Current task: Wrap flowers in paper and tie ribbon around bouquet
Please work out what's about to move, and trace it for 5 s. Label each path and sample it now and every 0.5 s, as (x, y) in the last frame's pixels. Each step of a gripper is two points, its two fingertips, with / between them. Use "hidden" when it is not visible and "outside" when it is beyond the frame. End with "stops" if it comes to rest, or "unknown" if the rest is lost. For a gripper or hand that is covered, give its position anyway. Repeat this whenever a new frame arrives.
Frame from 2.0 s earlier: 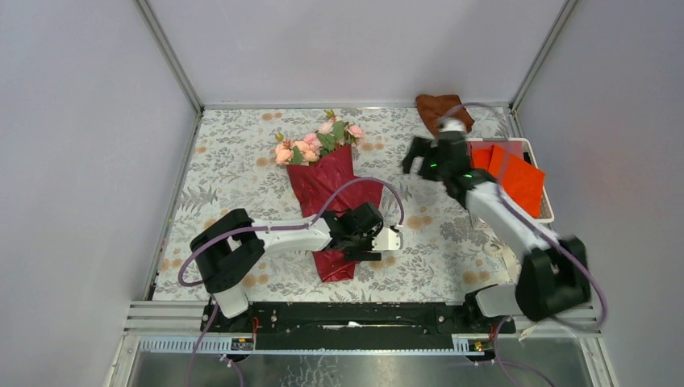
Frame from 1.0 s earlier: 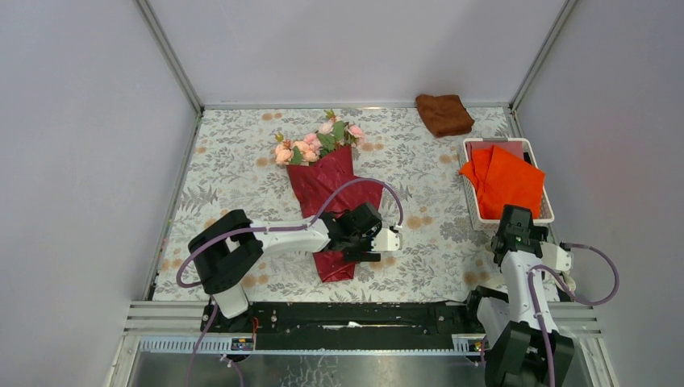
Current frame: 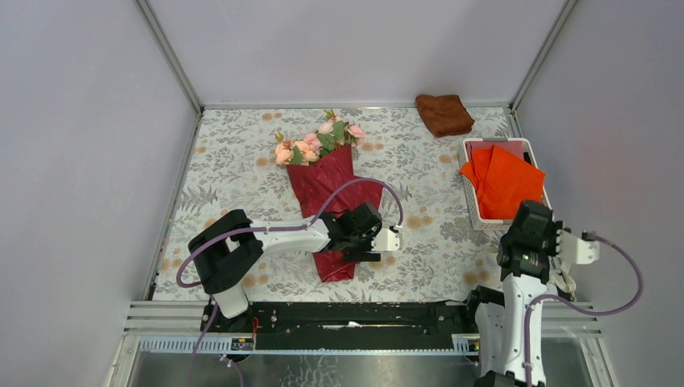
pink flower bouquet in dark red paper: (330, 192) (330, 192) (330, 192) (330, 192) (330, 192) (330, 192) (326, 180) (326, 173) (327, 170) (330, 171) (335, 174)
cream ribbon: (546, 269) (531, 259) (515, 248) (509, 244) (509, 244) (509, 244) (509, 244) (509, 244) (509, 244) (480, 243) (442, 245)
robot's left gripper: (358, 230)/(358, 254) (357, 230)/(357, 255) (357, 230)/(357, 255) (358, 230)/(357, 255) (358, 230)/(356, 255) (358, 229)/(356, 255) (378, 217)/(378, 245) (371, 212)/(380, 233) (382, 223)/(382, 223) (372, 256)/(372, 256) (292, 285)/(292, 285)
robot's right gripper: (546, 228)/(546, 228) (465, 98)/(465, 98) (389, 166)/(389, 166) (379, 223)/(402, 225) (354, 185)/(375, 187) (346, 201)/(346, 201) (342, 191)/(342, 191) (339, 183)/(339, 183) (344, 181)/(344, 181) stops

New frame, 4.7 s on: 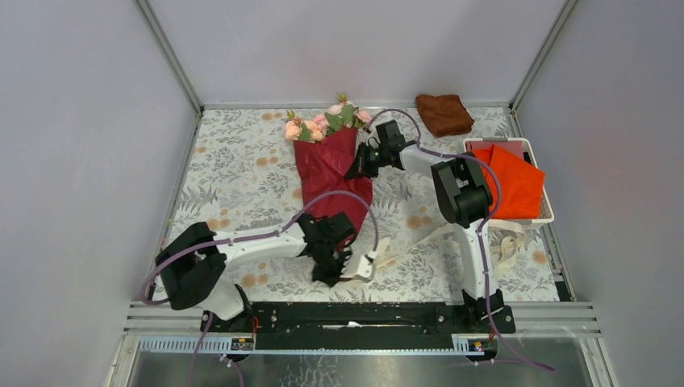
pink flower bouquet in dark red paper: (332, 172) (337, 176) (342, 180) (347, 188) (352, 197) stops
cream ribbon: (460, 242) (428, 248) (396, 254) (394, 248) (399, 238) (393, 233) (389, 230) stops
robot's left gripper: (333, 287)/(333, 287) (276, 269)/(276, 269) (265, 251)/(265, 251) (260, 197)/(260, 197) (290, 177)/(290, 177) (360, 208)/(360, 208) (370, 220)/(370, 220) (365, 222)/(365, 222) stops
robot's right gripper: (345, 179)/(345, 179) (348, 178)/(348, 178) (350, 174)/(350, 174) (361, 199)/(361, 199) (365, 211)/(365, 211) (366, 211)/(370, 212) (398, 202)/(417, 207) (426, 213)/(446, 228) (427, 216)/(445, 230) (429, 217)/(447, 232) (436, 224)/(439, 227)

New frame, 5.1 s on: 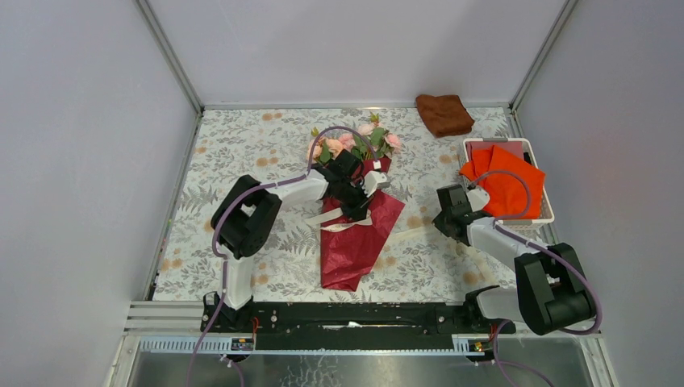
cream ribbon: (387, 229) (366, 217) (362, 215) (367, 219) (378, 223) (384, 224) (383, 223) (383, 223) (380, 223) (363, 222) (359, 222)
robot's left gripper: (364, 220)/(364, 220) (362, 211)/(362, 211) (349, 197)/(349, 197) (323, 207)/(323, 207) (337, 211)/(337, 211) (342, 204)/(342, 204) (340, 199)/(340, 199) (341, 199)/(341, 199) (340, 190)/(344, 204) (358, 186)/(363, 198) (349, 201)/(351, 204)
robot's right gripper: (440, 224)/(440, 224) (408, 187)/(408, 187) (356, 199)/(356, 199) (331, 194)/(331, 194) (343, 189)/(350, 185) (350, 203)/(357, 197) (344, 204)/(353, 196) (337, 209)/(342, 205) (345, 214)/(345, 214) (353, 228)/(353, 228) (356, 228)/(356, 228)

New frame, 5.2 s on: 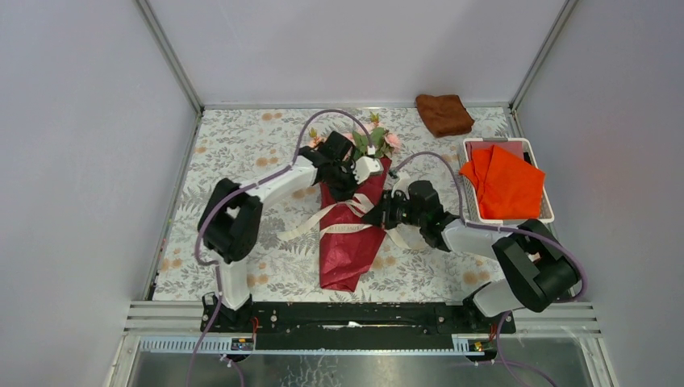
cream ribbon: (356, 221) (363, 210) (358, 213) (353, 215) (346, 212) (339, 209) (335, 210) (338, 217) (338, 217) (337, 216) (329, 210)
robot's left gripper: (350, 200)/(350, 200) (324, 187)/(324, 187) (290, 205)/(292, 206) (279, 190)/(289, 199) (313, 197)/(316, 209) (313, 195)/(313, 195) (277, 200)/(277, 200) (262, 198)/(273, 208) (297, 184)/(307, 199) (285, 184)/(285, 184) (256, 199)/(256, 199)
robot's right gripper: (363, 217)/(363, 217) (366, 191)/(366, 191) (363, 192)/(363, 192) (363, 195)/(363, 195) (364, 194)/(364, 194) (365, 196)/(365, 196) (365, 196)/(365, 196) (365, 199)/(365, 199) (364, 194)/(364, 194) (365, 195)/(365, 195) (366, 201)/(366, 201)

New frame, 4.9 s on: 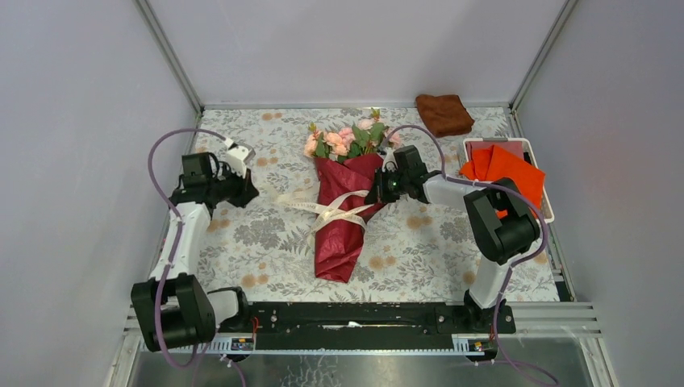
cream ribbon: (330, 211) (321, 210) (328, 213) (334, 213) (337, 213) (340, 213) (341, 214) stops
robot's left gripper: (259, 191)/(259, 191) (243, 210)/(252, 214) (335, 202)/(339, 228) (336, 210)/(336, 210) (347, 205)/(347, 205) (349, 207)/(349, 207) (350, 208)/(350, 208) stops
robot's right gripper: (365, 201)/(365, 201) (352, 193)/(352, 193) (346, 186)/(346, 186) (352, 202)/(352, 202) (354, 224)/(359, 223) (369, 208)/(377, 206) (357, 207)/(360, 206) (351, 233)/(351, 233) (374, 199)/(380, 199) (370, 227)/(376, 227) (364, 230)/(371, 230)

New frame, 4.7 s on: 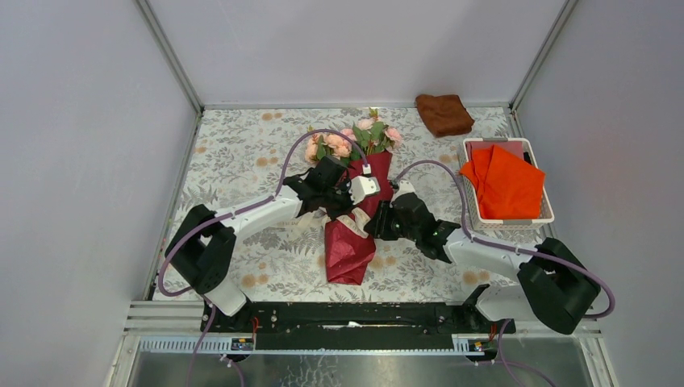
cream ribbon: (343, 218) (343, 218) (339, 217) (338, 217) (335, 217) (331, 217) (331, 216) (331, 215) (327, 216) (331, 221) (330, 222)
robot's left gripper: (350, 212)/(350, 212) (350, 212)/(350, 212) (348, 213)/(348, 213) (346, 215)/(346, 215) (346, 212)/(346, 212) (347, 212)/(347, 212) (348, 213)/(348, 213) (348, 213)/(348, 213) (339, 198)/(344, 210) (286, 202)/(294, 219) (250, 192)/(269, 209)
robot's right gripper: (365, 227)/(372, 227) (362, 226)/(370, 225) (361, 227)/(370, 226) (363, 224)/(369, 223) (367, 232)/(372, 232) (367, 231)/(373, 230) (368, 221)/(373, 221) (373, 214)/(373, 214) (366, 227)/(366, 227) (363, 236)/(363, 236) (366, 237)/(366, 237)

